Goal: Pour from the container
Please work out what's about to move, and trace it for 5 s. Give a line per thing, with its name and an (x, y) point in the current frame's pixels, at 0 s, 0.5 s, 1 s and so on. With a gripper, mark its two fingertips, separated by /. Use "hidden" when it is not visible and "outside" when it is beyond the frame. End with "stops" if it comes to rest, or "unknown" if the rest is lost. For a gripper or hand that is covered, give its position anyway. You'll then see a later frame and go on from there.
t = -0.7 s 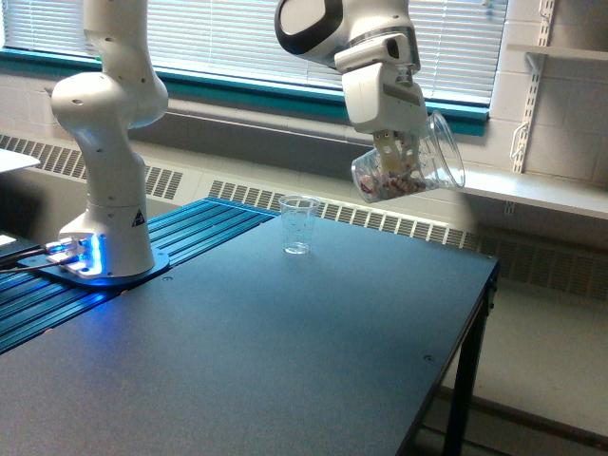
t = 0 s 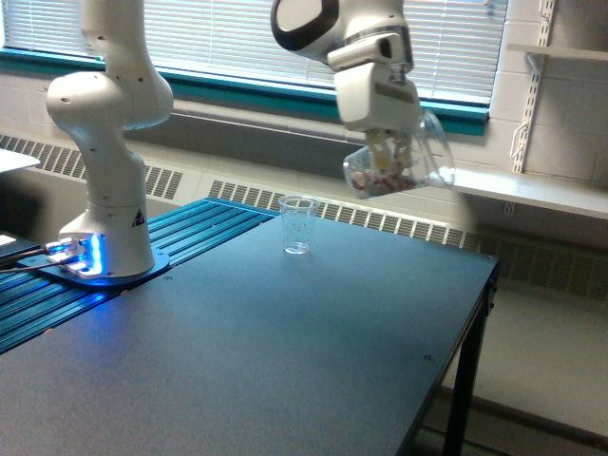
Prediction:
clear plastic container: (400, 161) (372, 150) (344, 139) (313, 134) (290, 134) (275, 136) (266, 147) (265, 160) (267, 167) (270, 168) (272, 170)
small reddish pieces: (382, 180) (357, 167) (331, 154) (303, 146) (281, 145) (267, 147) (257, 155) (257, 167) (258, 173) (261, 174) (265, 177)
gripper: (391, 172)/(393, 172) (359, 165)/(362, 164) (340, 150)/(342, 150) (309, 140)/(311, 139) (285, 140)/(287, 139) (271, 139)/(272, 138) (263, 149)/(264, 148) (261, 164)/(262, 163) (265, 169)/(266, 167) (264, 171)/(265, 170) (269, 172)/(270, 171)

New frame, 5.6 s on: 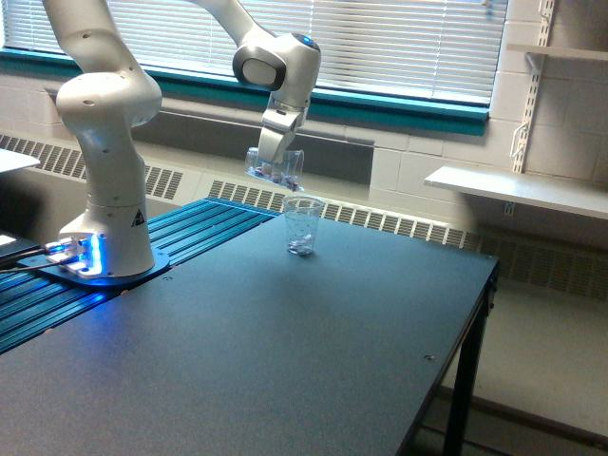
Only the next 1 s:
small reddish pieces: (277, 180) (301, 244) (302, 243)

